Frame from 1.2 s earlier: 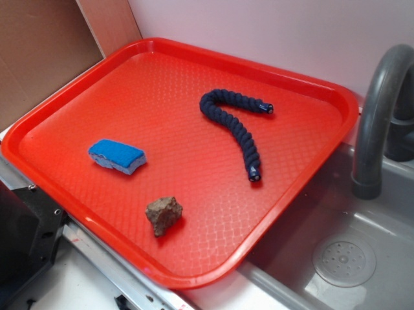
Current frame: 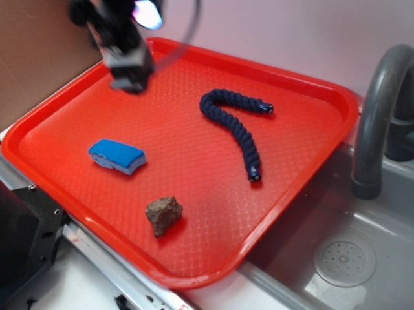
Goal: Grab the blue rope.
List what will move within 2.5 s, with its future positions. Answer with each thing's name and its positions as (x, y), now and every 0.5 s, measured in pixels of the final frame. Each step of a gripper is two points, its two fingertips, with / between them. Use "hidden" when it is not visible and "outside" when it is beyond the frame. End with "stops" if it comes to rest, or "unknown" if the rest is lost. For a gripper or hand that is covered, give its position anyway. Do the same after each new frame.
dark blue rope: (235, 123) (235, 123) (235, 123) (234, 121) (233, 118) (191, 94)
robot's right gripper: (158, 23)/(149, 71) (252, 112)/(222, 152) (269, 134)/(235, 168) (265, 135)/(245, 156) (255, 129)/(246, 145) (189, 71)/(193, 87)

